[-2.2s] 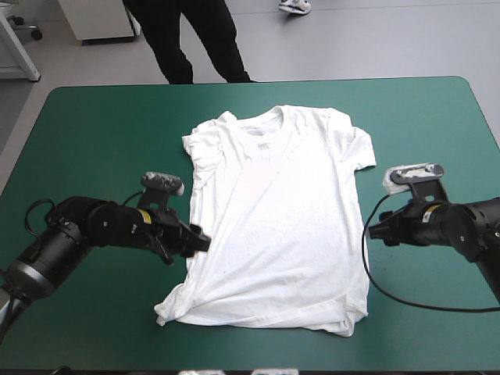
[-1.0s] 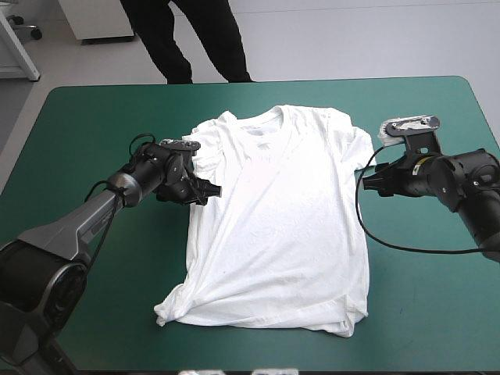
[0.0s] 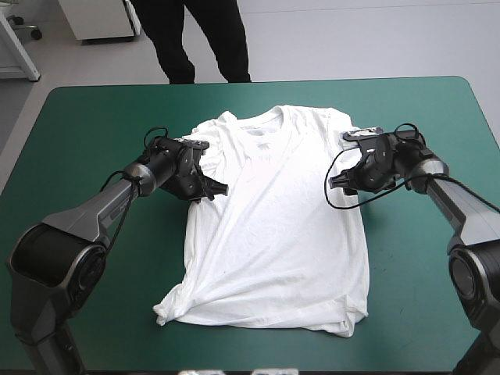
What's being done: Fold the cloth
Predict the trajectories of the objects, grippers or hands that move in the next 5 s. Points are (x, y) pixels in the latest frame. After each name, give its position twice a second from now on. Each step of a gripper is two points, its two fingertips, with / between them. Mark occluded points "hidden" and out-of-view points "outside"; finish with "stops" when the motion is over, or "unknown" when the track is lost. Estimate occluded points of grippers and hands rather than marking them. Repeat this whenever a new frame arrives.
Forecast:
white t-shirt: (277, 220) (277, 220) (276, 220) (270, 216) (264, 203) (267, 180) (269, 161) (271, 114) (274, 122) (276, 176) (276, 199)
left gripper: (200, 195)/(198, 200) (200, 195)/(198, 200) (199, 193)/(197, 197) (191, 175)/(189, 179) (175, 141)/(173, 146) (156, 113)/(154, 119) (143, 85)/(141, 91) (175, 45)/(173, 51) (186, 103)/(185, 108) (183, 209)/(181, 213) (181, 249)/(178, 257)
right gripper: (344, 175)/(347, 194) (347, 180)/(349, 191) (347, 184)/(349, 189) (349, 169)/(351, 174) (364, 128)/(365, 133) (387, 100)/(389, 106) (405, 71)/(406, 78) (378, 38)/(380, 45) (363, 93)/(365, 99) (366, 192)/(368, 197) (370, 230)/(374, 239)

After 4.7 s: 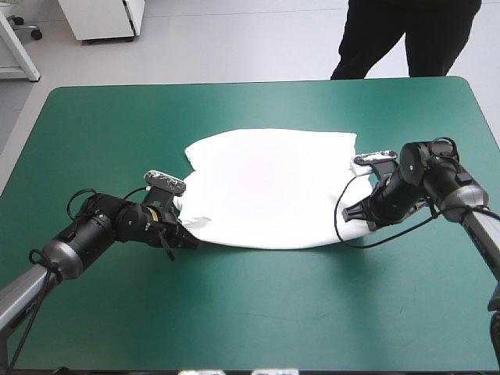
white t-shirt: (275, 190) (277, 207) (278, 217) stops
left gripper: (182, 239)/(180, 244) (181, 259)/(175, 269) (171, 238)/(162, 256) (160, 188)/(150, 209) (168, 201)/(161, 216) (175, 215)/(171, 222) (183, 210)/(180, 214) (199, 206)/(197, 210) (216, 213)/(213, 218) (222, 197)/(214, 211) (218, 170)/(205, 194)
right gripper: (370, 224)/(372, 229) (371, 235)/(376, 247) (380, 216)/(387, 237) (393, 174)/(401, 201) (393, 174)/(401, 202) (393, 175)/(401, 203) (393, 175)/(401, 203) (392, 175)/(400, 203) (392, 174)/(400, 202) (386, 191)/(393, 217) (374, 215)/(379, 230)

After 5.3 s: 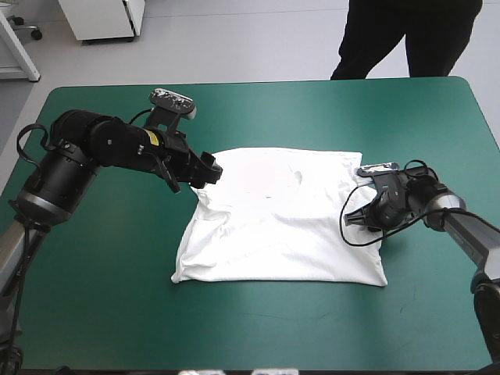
left gripper: (212, 159)/(199, 186) (212, 159)/(198, 187) (208, 159)/(194, 187) (199, 163)/(187, 191) (180, 175)/(168, 203) (174, 235)/(166, 260) (179, 246)/(172, 265) (185, 257)/(179, 269) (190, 268)/(186, 273) stops
right gripper: (369, 222)/(371, 230) (361, 206)/(362, 210) (341, 207)/(342, 212) (334, 199)/(340, 216) (381, 171)/(391, 197) (408, 192)/(416, 222) (400, 198)/(409, 227) (393, 205)/(401, 232) (385, 211)/(394, 237) (376, 260)/(384, 283) (371, 267)/(376, 281)

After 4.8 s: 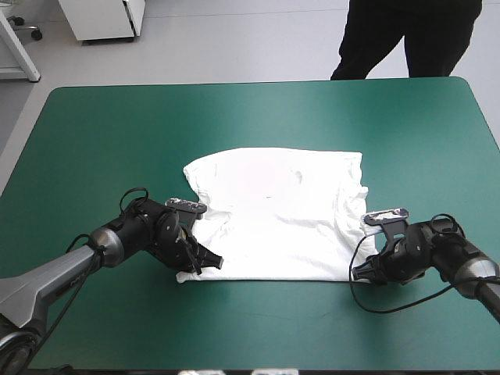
white t-shirt: (277, 217) (277, 217) (275, 208) (273, 199) (272, 194) (272, 191) stops
left gripper: (188, 269)/(186, 273) (188, 269)/(186, 273) (184, 237)/(182, 242) (180, 204)/(178, 210) (184, 184)/(181, 190) (194, 174)/(192, 180) (205, 164)/(202, 170) (211, 161)/(205, 173) (215, 159)/(205, 180) (231, 170)/(222, 187) (251, 185)/(245, 194)
right gripper: (369, 263)/(376, 283) (374, 272)/(376, 278) (376, 237)/(377, 242) (377, 200)/(379, 206) (372, 178)/(374, 187) (360, 169)/(363, 183) (349, 159)/(352, 179) (374, 153)/(376, 176) (411, 147)/(412, 173) (403, 150)/(401, 175) (382, 156)/(378, 179)

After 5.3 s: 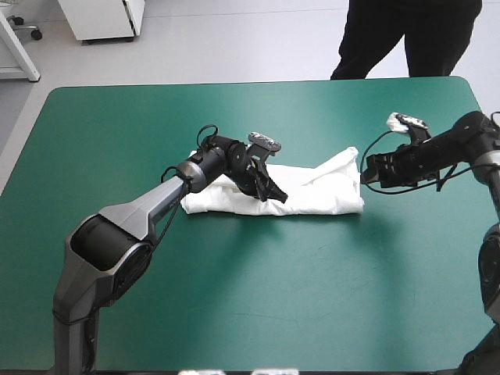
white t-shirt: (273, 187) (272, 187) (272, 186) (271, 179) (271, 177) (256, 178) (242, 180) (229, 185) stops
left gripper: (263, 195)/(260, 198) (263, 195)/(260, 198) (263, 195)/(260, 198) (263, 195)/(260, 198) (262, 194)/(259, 197) (227, 163)/(224, 168) (192, 132)/(189, 139) (178, 120)/(175, 128) (177, 119)/(173, 127) (171, 116)/(167, 124) (171, 116)/(168, 124)
right gripper: (368, 160)/(362, 181) (348, 172)/(343, 193) (341, 176)/(338, 187) (341, 158)/(338, 166) (340, 147)/(337, 156) (296, 151)/(293, 159) (253, 155)/(250, 162) (221, 153)/(214, 169) (251, 133)/(247, 155) (304, 158)/(301, 177) (287, 170)/(284, 184)

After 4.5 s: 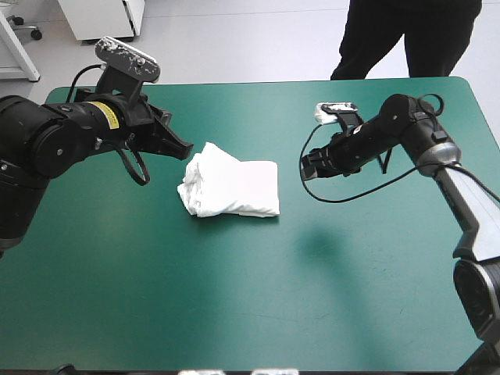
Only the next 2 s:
white t-shirt: (229, 185) (229, 185) (231, 185) (360, 192) (437, 227)
right gripper: (305, 159)/(302, 177) (286, 170)/(283, 184) (270, 182)/(267, 191) (403, 195)/(402, 201) (478, 252)/(477, 257)

